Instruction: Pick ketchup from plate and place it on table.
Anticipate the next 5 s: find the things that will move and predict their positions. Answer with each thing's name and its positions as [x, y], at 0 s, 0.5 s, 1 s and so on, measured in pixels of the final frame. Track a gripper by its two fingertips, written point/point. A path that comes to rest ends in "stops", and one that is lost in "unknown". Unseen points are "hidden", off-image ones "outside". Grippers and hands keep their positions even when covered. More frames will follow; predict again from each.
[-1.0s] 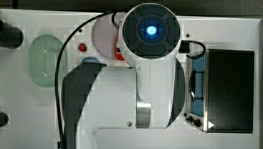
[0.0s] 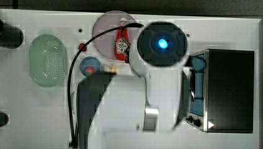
red ketchup bottle: [122, 41] [122, 41] hidden hidden hidden hidden hidden hidden [122, 39] hidden [146, 42]
gripper: [154, 79]/[135, 60] [140, 73]/[122, 60] [137, 59]/[118, 53] [137, 39]/[118, 37] [131, 45]/[115, 44] [129, 43]/[113, 42] [127, 40]/[116, 40] [127, 39]/[115, 38] [128, 36]/[115, 33] [145, 29]/[128, 25] [154, 68]/[138, 63]

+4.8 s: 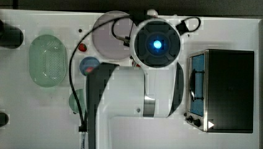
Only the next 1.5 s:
gripper: [155, 51]/[138, 47] [150, 82]/[136, 78] [147, 94]/[135, 90] [147, 93]/[130, 88]

